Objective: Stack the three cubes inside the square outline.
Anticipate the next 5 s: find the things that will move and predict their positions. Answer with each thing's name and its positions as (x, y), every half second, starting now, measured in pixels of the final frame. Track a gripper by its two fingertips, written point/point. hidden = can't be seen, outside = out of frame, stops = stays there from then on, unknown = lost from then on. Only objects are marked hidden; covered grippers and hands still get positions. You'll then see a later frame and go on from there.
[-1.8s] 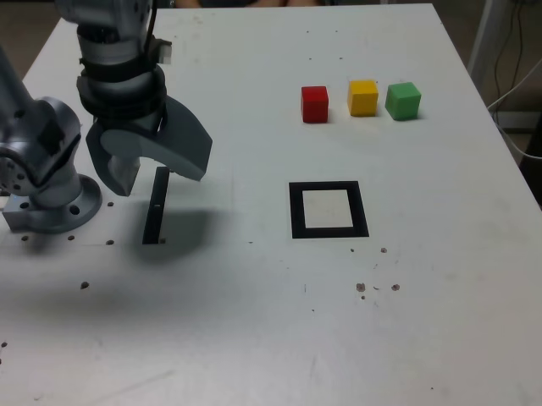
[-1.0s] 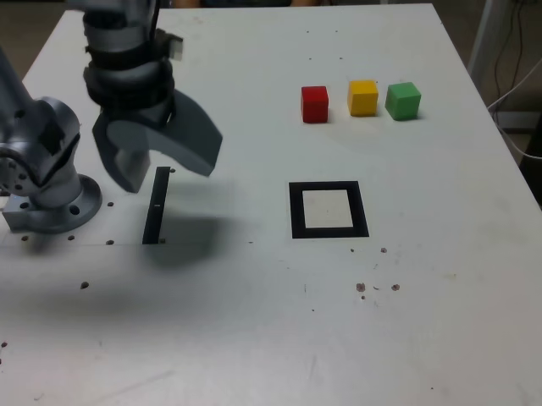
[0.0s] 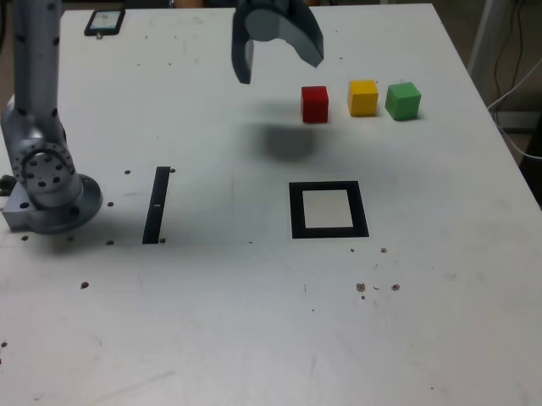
red cube: (314, 104) (314, 104) (314, 104) (314, 104) (314, 104) (313, 104) (306, 105) (304, 97) (309, 125) (316, 162) (323, 192)
gripper: (318, 82)/(251, 73) (328, 96)/(266, 84) (344, 108)/(285, 94) (337, 120)/(281, 103) (340, 123)/(291, 109) (330, 123)/(297, 113) (323, 121)/(299, 114) (311, 104)/(295, 97) (321, 139)/(302, 132) (321, 199)/(300, 193) (331, 210)/(310, 205)

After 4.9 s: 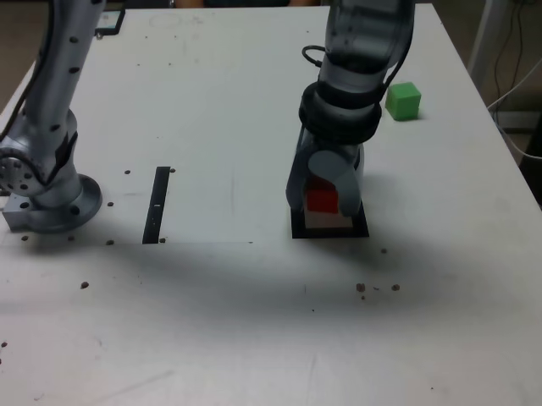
red cube: (322, 191) (325, 194) (328, 197) stops
yellow cube: hidden hidden hidden (364, 98) (364, 98) (364, 98) (364, 98) (362, 97) (357, 98) (351, 99) (347, 76)
gripper: (330, 209)/(309, 204) (360, 221)/(313, 208) (376, 214)/(309, 196) (410, 118)/(336, 108) (397, 62)/(333, 54) (378, 97)/(322, 82) (384, 113)/(330, 97) (383, 115)/(334, 102) (361, 115)/(340, 110) (355, 117)/(344, 115) (347, 90)/(339, 88)

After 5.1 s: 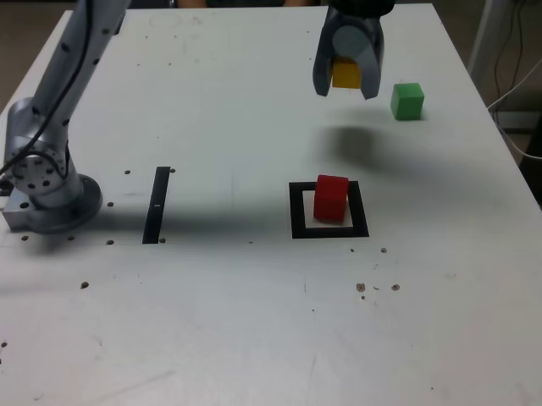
yellow cube: (346, 70) (342, 108) (338, 145) (335, 175) stops
gripper: (346, 90)/(338, 88) (312, 155)/(303, 151) (314, 192)/(305, 190) (334, 205)/(320, 201) (372, 212)/(317, 195) (379, 202)/(304, 179) (412, 121)/(332, 105) (449, 74)/(378, 68) (434, 103)/(375, 94) (439, 121)/(387, 110) (414, 112)/(388, 107)

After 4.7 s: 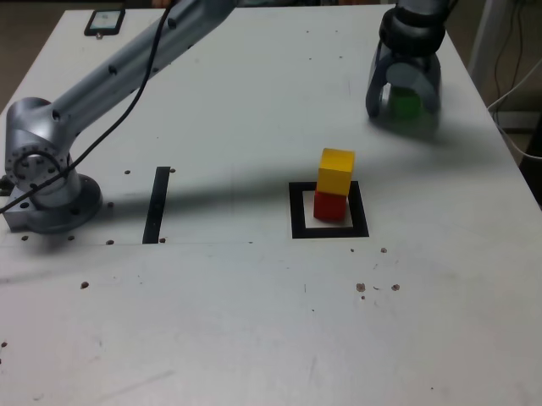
green cube: (405, 101) (392, 101) (379, 100) (348, 104) (312, 103) (319, 99) (334, 120) (337, 133) (339, 144) stops
gripper: (431, 118)/(387, 108) (408, 114)/(390, 110) (394, 110)/(386, 108) (350, 129)/(338, 124) (310, 110)/(297, 106) (320, 120)/(306, 117) (340, 153)/(326, 149) (354, 175)/(327, 166) (377, 178)/(325, 160) (388, 185)/(308, 160) (351, 114)/(266, 100)

